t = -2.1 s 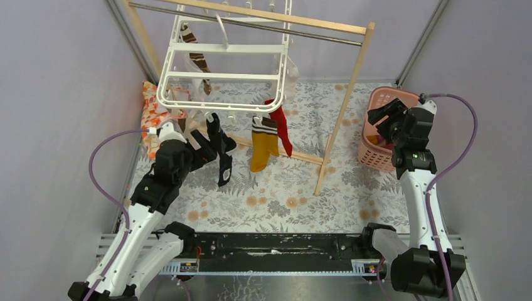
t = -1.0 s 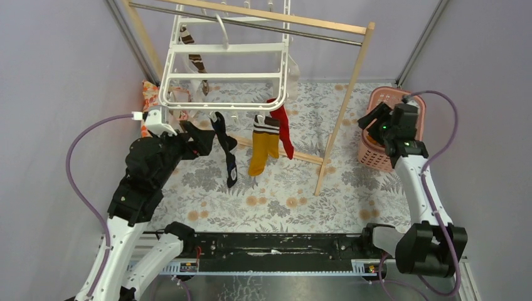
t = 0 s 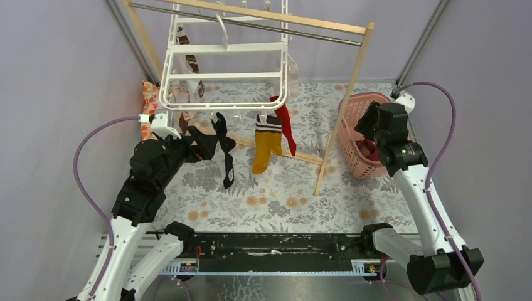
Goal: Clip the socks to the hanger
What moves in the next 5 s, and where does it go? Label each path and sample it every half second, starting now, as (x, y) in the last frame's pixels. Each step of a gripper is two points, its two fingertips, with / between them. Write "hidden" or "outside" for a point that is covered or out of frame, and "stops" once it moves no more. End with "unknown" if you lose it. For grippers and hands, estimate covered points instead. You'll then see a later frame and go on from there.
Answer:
white clip hanger: (227, 51) (227, 51) (227, 51) (227, 51) (225, 50) (214, 46) (211, 46) (214, 46) (214, 47) (217, 49) (221, 50)
wooden drying rack: (249, 87) (249, 87) (249, 87) (249, 87) (246, 86) (233, 81) stops
pink laundry basket: (372, 135) (375, 133) (378, 131) stops
purple, maroon and orange sock: (369, 150) (374, 150) (380, 150) hidden (380, 146) (380, 146) (380, 146) (380, 146) hidden hidden hidden
white sock: (290, 79) (289, 79) (288, 79) (286, 79) (287, 79) (276, 78) (271, 77) (277, 76) (273, 80) (272, 95) (266, 111)
black sock: (225, 149) (225, 149) (225, 149) (223, 150) (222, 149) (216, 143) (213, 143) (216, 145) (208, 142) (187, 134) (170, 118)
mustard striped sock: (266, 143) (266, 143) (266, 143) (265, 144) (263, 142) (253, 136) (249, 136) (252, 137) (237, 141) (210, 147) (190, 147)
red sock: (284, 125) (284, 125) (284, 125) (283, 126) (282, 124) (271, 119) (267, 120) (269, 121) (256, 127) (235, 139) (212, 146)
brown striped sock: (191, 61) (191, 61) (190, 61) (191, 61) (193, 60) (187, 59) (180, 56) (187, 58) (190, 53) (209, 51) (231, 49)
robot's left gripper: (196, 137)/(219, 136) (202, 134)/(224, 133) (197, 132)/(220, 132) (194, 133)/(217, 133) (195, 134)/(217, 133) (195, 134)/(218, 133) (196, 128)/(219, 128) (190, 113)/(213, 113) (186, 110)/(210, 105) (148, 116)/(174, 103) (122, 123)/(143, 105)
robot's right gripper: (360, 121)/(375, 128) (346, 143)/(358, 146) (348, 165)/(348, 165) (340, 155)/(344, 157) (323, 175)/(330, 177) (314, 160)/(319, 162) (320, 161)/(325, 163) (326, 144)/(334, 146) (322, 127)/(331, 127) (317, 121)/(325, 120) (316, 124)/(324, 122)

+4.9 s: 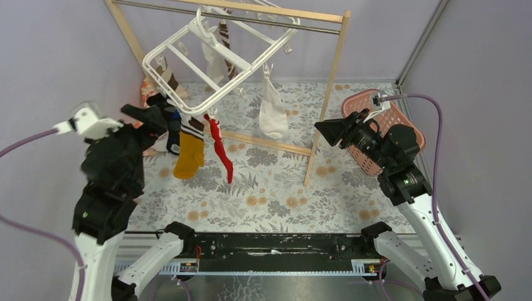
white sock: (273, 108) (243, 119) (236, 121) (239, 125) (236, 127) (224, 123) (229, 120) (232, 125) (231, 119) (230, 122) (234, 119)
black sock: (170, 125) (170, 94) (172, 88) (175, 95) (178, 98) (183, 97) (180, 98) stops
red sock: (220, 147) (183, 143) (175, 142) (179, 143) (181, 139) (181, 134) (179, 138) stops
brown striped sock: (226, 49) (250, 48) (257, 49) (255, 49) (259, 53) (273, 60) (262, 52) (264, 50) (261, 48) stops
robot's left gripper: (132, 123)/(155, 106) (175, 110)/(197, 103) (184, 107)/(207, 101) (176, 110)/(201, 100) (157, 117)/(181, 102) (156, 119)/(180, 104) (157, 119)/(181, 105) (157, 119)/(182, 105) (158, 121)/(182, 107) stops
robot's right gripper: (316, 123)/(324, 120) (314, 125)/(321, 124) (311, 124)/(318, 122) (308, 107)/(314, 103) (289, 101)/(296, 97) (289, 79)/(296, 74) (260, 88)/(267, 82) (251, 94)/(259, 87) (249, 88)/(249, 88) (246, 90)/(254, 83) (250, 86)/(261, 76)

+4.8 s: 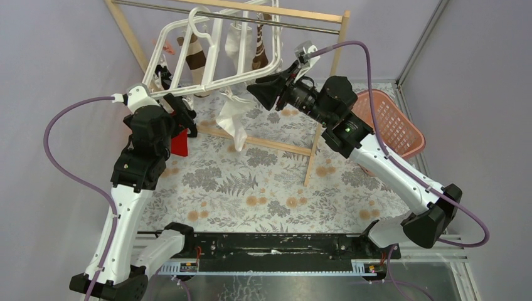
white clip hanger: (215, 45) (215, 46) (215, 46) (222, 50) (234, 55) (239, 56) (241, 54) (242, 53) (240, 54) stops
white sock: (234, 119) (235, 119) (236, 119) (240, 119) (247, 120) (247, 127) (243, 130) (239, 133) (240, 128) (235, 135) (233, 134)
black sock: (178, 100) (178, 100) (178, 101) (181, 98) (185, 93) (192, 90) (197, 87) (203, 83) (199, 81) (197, 79) (194, 79)
red sock: (177, 138) (177, 139) (178, 141) (180, 142) (184, 142) (191, 139) (192, 135) (193, 131) (185, 132) stops
brown striped sock: (259, 47) (258, 46) (256, 45) (263, 49) (276, 57) (292, 57) (302, 54) (312, 50) (310, 50) (308, 51) (302, 52)
robot's left gripper: (157, 123)/(182, 110) (157, 124)/(182, 110) (157, 125)/(182, 111) (167, 121)/(192, 115) (200, 110)/(220, 114) (203, 110)/(222, 114) (194, 111)/(216, 110) (206, 109)/(224, 114) (224, 106)/(236, 118) (240, 106)/(247, 121) (249, 116)/(249, 116)
robot's right gripper: (248, 86)/(256, 79) (250, 85)/(260, 76) (252, 83)/(254, 81) (256, 84)/(258, 82) (264, 91)/(267, 89) (269, 98)/(271, 95) (259, 105)/(261, 102) (249, 108)/(250, 105) (243, 109)/(244, 106) (244, 109)/(245, 106) (248, 110)/(249, 107)

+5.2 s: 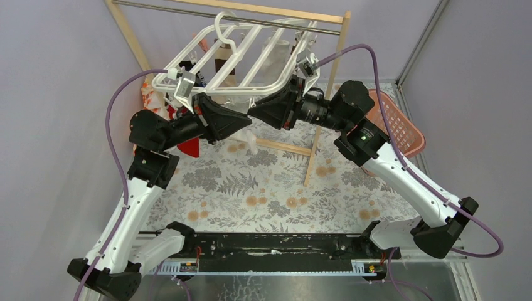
white clip hanger: (237, 56) (235, 57) (235, 56) (235, 55) (238, 48) (226, 53) (226, 53) (226, 53) (224, 51) (218, 48) (211, 48)
white sock: (242, 131) (220, 144) (219, 144) (223, 143) (237, 122) (217, 131) hidden hidden (237, 123) (219, 125) hidden
black sock: (192, 80) (193, 77) (194, 73) (196, 69) (203, 71) (182, 71) (180, 71) (179, 70) (176, 70) (170, 69) (162, 68)
red sock: (185, 134) (176, 117) (181, 120) (187, 123) (198, 127) (162, 127) (173, 124) (184, 122) (193, 119) hidden hidden
brown striped sock: (299, 53) (297, 54) (299, 54) (300, 54) (289, 50) (278, 57) (277, 57) (275, 56) (274, 54) (273, 50) (267, 49)
robot's left gripper: (250, 116)/(250, 116) (249, 114)/(249, 114) (232, 101)/(244, 118) (219, 90)/(235, 98) (219, 92)/(234, 94) (220, 97)/(234, 100) (233, 103)/(245, 101) (239, 104)/(250, 102) (243, 101)/(253, 99) (242, 97)/(255, 94) (245, 95)/(247, 94)

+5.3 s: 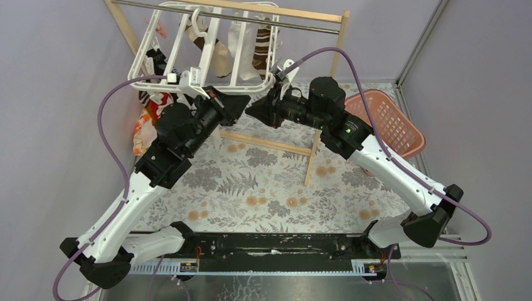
purple, maroon and orange sock: hidden hidden (380, 146) (380, 146) (380, 146) (380, 146) (380, 146) (380, 146) (377, 142) (374, 121) (369, 106)
white sock: hidden (226, 139) (231, 130) (223, 130) (225, 136) stops
red sock: (163, 111) (154, 122) (166, 116) (165, 112) stops
robot's right gripper: (247, 109)/(248, 107) (256, 107)/(271, 92) (331, 99)/(356, 96) (389, 102)/(415, 112) (414, 10)/(444, 24) (394, 59)/(414, 69) (371, 118)/(387, 129) (368, 131)/(380, 140) (376, 132)/(376, 132) (388, 103)/(388, 103) (382, 82)/(382, 82)

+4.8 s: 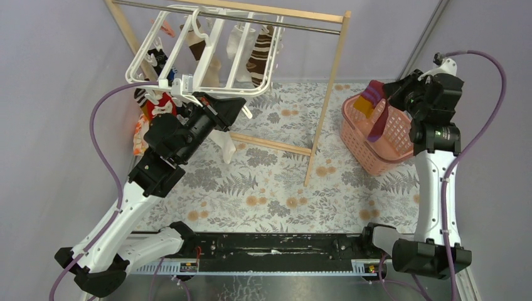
purple, maroon and orange sock: (372, 106) (365, 106) (361, 113) (358, 124) (356, 130) (356, 130) (356, 130) (355, 130) (354, 130) (350, 132) (342, 138)
robot's right gripper: (386, 86)/(386, 86) (381, 85)/(381, 85) (374, 93)/(374, 93) (368, 109)/(368, 109) (366, 116)/(372, 120) (373, 112)/(384, 118) (363, 123)/(371, 128) (359, 118)/(366, 123) (356, 119)/(359, 122) (359, 115)/(359, 115) (337, 125)/(337, 125)

